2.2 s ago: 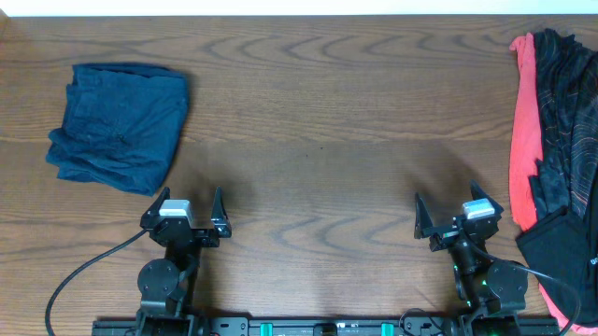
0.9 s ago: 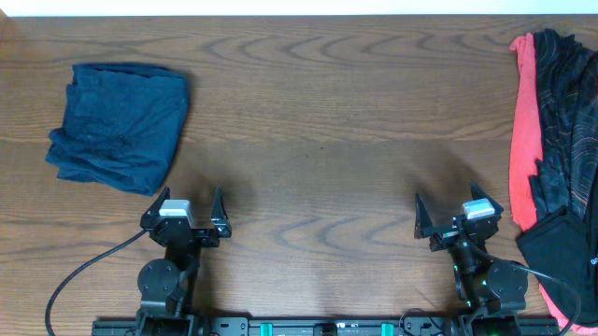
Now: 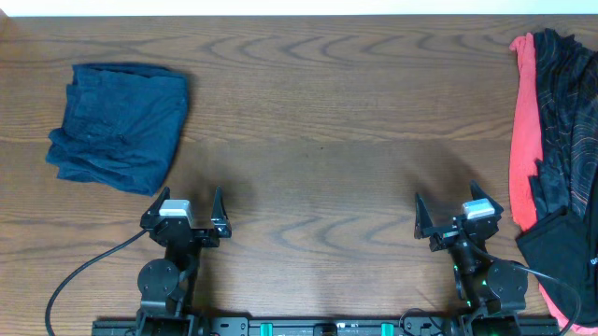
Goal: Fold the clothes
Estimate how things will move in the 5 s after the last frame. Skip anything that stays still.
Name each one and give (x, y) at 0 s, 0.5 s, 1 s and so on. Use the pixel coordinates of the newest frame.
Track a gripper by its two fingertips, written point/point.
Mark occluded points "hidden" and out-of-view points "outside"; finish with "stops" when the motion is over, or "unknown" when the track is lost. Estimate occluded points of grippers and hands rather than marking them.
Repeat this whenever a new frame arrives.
black polo shirt with white logo: (570, 247) (570, 247) (570, 247) (570, 247) (570, 247) (570, 247) (570, 247) (570, 247) (570, 245) (562, 226) (522, 173)
robot's right gripper: (419, 194)/(469, 183) (418, 194)/(469, 183) (419, 194)/(468, 183) (442, 200)/(491, 205) (445, 192)/(496, 200) (506, 221)/(548, 252) (523, 237)/(553, 266) (517, 234)/(546, 261) (528, 248)/(528, 248) (531, 198)/(531, 198) (406, 154)/(406, 154)

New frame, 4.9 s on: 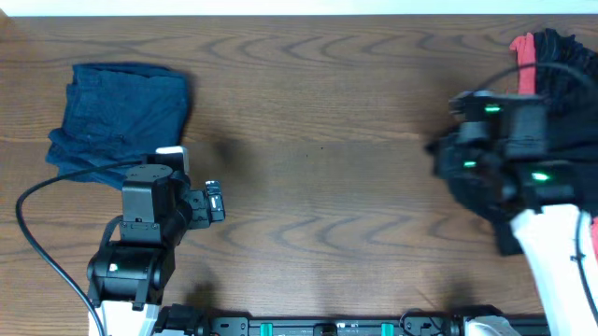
black polo shirt with white logo: (533, 177) (481, 154) (450, 157) (450, 157) (450, 157) (426, 155) (386, 153) (351, 151) (342, 150) (333, 149) (331, 149)
black patterned jersey: (567, 126) (556, 138) (551, 140) (551, 140) (551, 140) (548, 137) (541, 131) (536, 126) stops
red shirt: (548, 173) (560, 173) stops
robot's left gripper: (165, 188)/(215, 184) (164, 187)/(215, 184) (164, 183)/(215, 180) (210, 161)/(253, 156) (297, 182)/(334, 180) (338, 176)/(365, 174) (338, 188)/(339, 188) (195, 103)/(233, 95) (252, 184)/(291, 179) (304, 216)/(334, 209) (331, 227)/(356, 216)
robot's right gripper: (436, 146)/(436, 146) (326, 154)/(326, 154) (325, 142)/(361, 130) (446, 152)/(497, 161) (465, 161)/(514, 177) (464, 165)/(514, 180) stops

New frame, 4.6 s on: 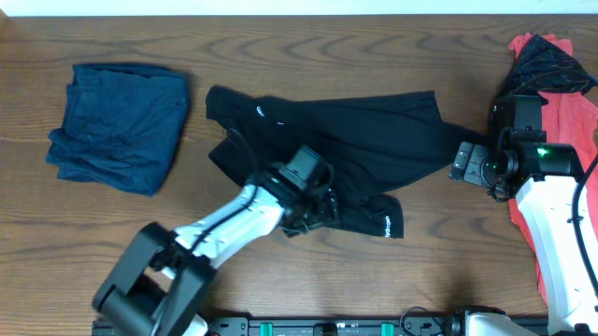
black polo shirt with white logo: (332, 149) (331, 149) (330, 150) (330, 155) (331, 161) (330, 161) (329, 161) (329, 161) (328, 158) stops
robot's left gripper: (310, 225)/(340, 216) (333, 224)/(351, 216) (330, 211)/(331, 211) (251, 219)/(251, 219) (240, 213)/(241, 212) (225, 211)/(226, 210) (223, 207)/(224, 206) (223, 207)/(224, 206) (211, 214)/(212, 214) (206, 208)/(207, 208) (209, 202)/(210, 201)
robot's right gripper: (464, 167)/(514, 182) (464, 167)/(514, 182) (464, 167)/(514, 183) (464, 169)/(514, 184) (463, 170)/(513, 185) (453, 185)/(496, 198) (432, 170)/(467, 178) (439, 166)/(444, 167) (466, 136)/(466, 136) (470, 153)/(501, 167) (443, 183)/(471, 195)

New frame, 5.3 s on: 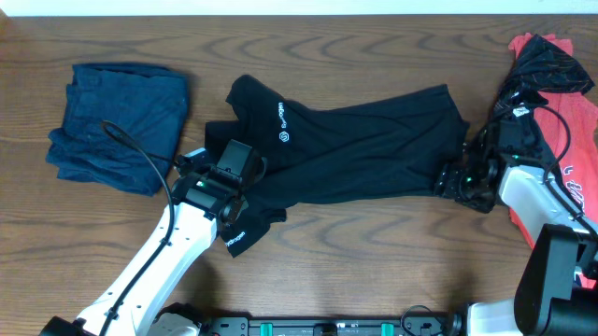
black polo shirt with white logo: (327, 156) (327, 156) (328, 153) (331, 141) (346, 151) (362, 164) (354, 112) (351, 52) (350, 81) (357, 93) (357, 93)
black patterned jersey: (536, 126) (536, 126) (537, 128) (538, 140) (541, 151) (542, 157) (536, 152) stops
robot's left gripper: (209, 202)/(210, 201) (209, 202)/(210, 202) (209, 202)/(210, 202) (210, 170)/(211, 169) (158, 137)/(160, 136) (161, 107)/(162, 106) (211, 16)/(212, 15) outside (207, 152)/(208, 152) (246, 168)/(256, 165) (281, 168)/(297, 164)
robot's right gripper: (435, 187)/(462, 198) (446, 198)/(452, 200) (450, 190)/(450, 190) (481, 142)/(481, 142) (564, 111)/(564, 111) (589, 85)/(589, 85) (532, 26)/(532, 26) outside (519, 129)/(519, 129) (504, 160)/(504, 160) (505, 159)/(505, 159)

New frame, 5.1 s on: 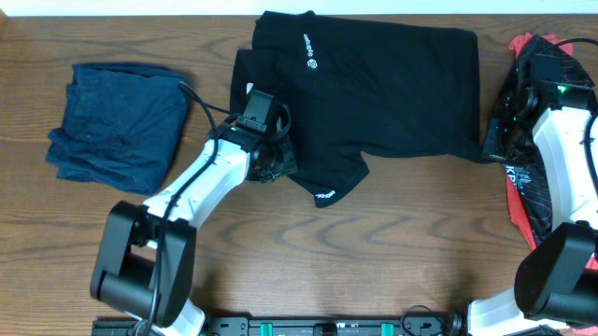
black polo shirt with white logo: (357, 93) (357, 93) (352, 105) (342, 127) (337, 140) (333, 152) (333, 148) (334, 140) stops
black patterned jersey: (536, 152) (536, 152) (536, 152) (536, 152) (534, 143) (533, 135) stops
robot's left gripper: (282, 168)/(298, 163) (284, 177)/(302, 168) (287, 185)/(288, 184) (239, 210)/(239, 210) (236, 229)/(237, 229) (226, 237)/(227, 236) (222, 227)/(223, 227) (232, 189)/(233, 189) (239, 165)/(240, 165) (236, 167)/(237, 166) (231, 173)/(262, 164)
robot's right gripper: (505, 159)/(505, 159) (505, 159)/(505, 159) (505, 159)/(505, 159) (502, 175)/(502, 175) (493, 208)/(493, 208) (497, 217)/(497, 217) (513, 213)/(513, 213) (504, 180)/(504, 180) (491, 163)/(491, 163) (479, 157)/(479, 157) (472, 160)/(472, 160)

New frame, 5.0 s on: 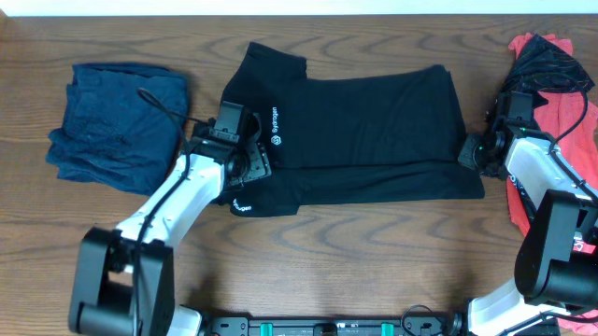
robot's left gripper: (232, 173)/(263, 165) (269, 175)/(300, 182) (279, 193)/(307, 205) (287, 196)/(288, 196) (291, 152)/(292, 153) (266, 141)/(289, 149) (238, 156)/(266, 162) (237, 169)/(260, 168) (250, 173)/(258, 173) (239, 146)/(240, 146) (221, 145)/(234, 143)

